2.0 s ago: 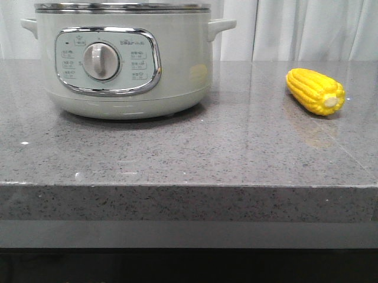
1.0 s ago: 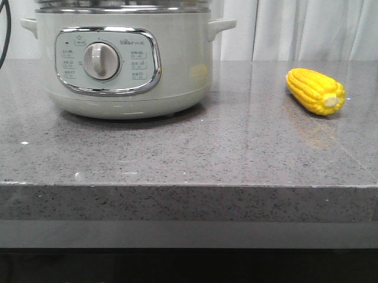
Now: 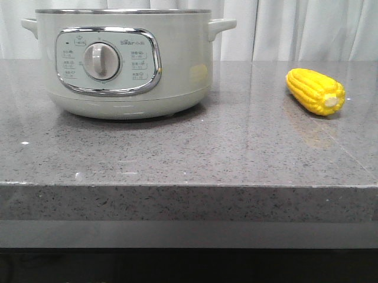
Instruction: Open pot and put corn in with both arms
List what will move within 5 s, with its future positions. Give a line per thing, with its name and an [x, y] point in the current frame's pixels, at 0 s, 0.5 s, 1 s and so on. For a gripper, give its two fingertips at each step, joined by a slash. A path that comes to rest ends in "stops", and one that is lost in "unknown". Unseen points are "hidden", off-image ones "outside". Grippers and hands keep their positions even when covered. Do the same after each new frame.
yellow corn cob: [315, 91] [315, 91] [315, 91] [315, 91] [307, 36] hidden [152, 2] hidden hidden hidden hidden
robot's right gripper: outside [344, 22]/outside [305, 56]/[341, 58] [295, 94]/[329, 95] [299, 75]/[322, 76] outside outside [128, 21]/[159, 21] outside outside outside

